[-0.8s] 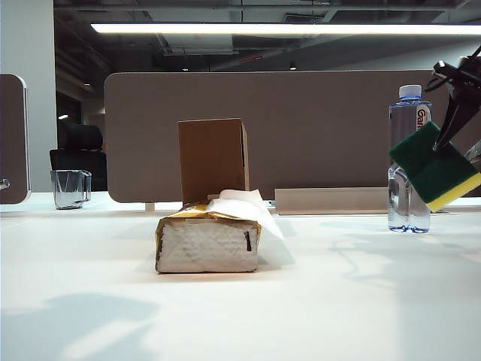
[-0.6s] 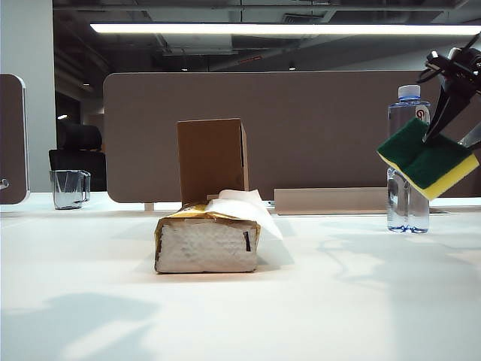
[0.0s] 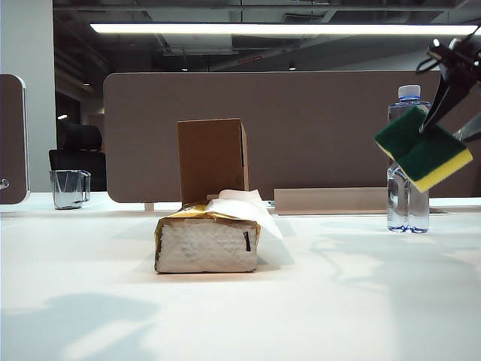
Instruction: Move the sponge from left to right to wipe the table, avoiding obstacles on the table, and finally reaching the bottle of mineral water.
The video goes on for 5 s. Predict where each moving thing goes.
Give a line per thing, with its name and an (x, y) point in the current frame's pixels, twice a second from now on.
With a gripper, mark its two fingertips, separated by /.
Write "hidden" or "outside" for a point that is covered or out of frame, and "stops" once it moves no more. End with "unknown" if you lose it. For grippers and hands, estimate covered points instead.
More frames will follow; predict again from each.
green and yellow sponge: (423, 149) (429, 84) (434, 50) (427, 133) (419, 166) (365, 228) (356, 238) stops
robot's right gripper: (423, 135)/(448, 151) (431, 68)/(456, 86) (437, 33)/(461, 53) (427, 118)/(452, 136) (433, 150)/(443, 157) (415, 134)/(457, 165) (436, 62)/(458, 79) (475, 24)/(476, 25) outside outside outside

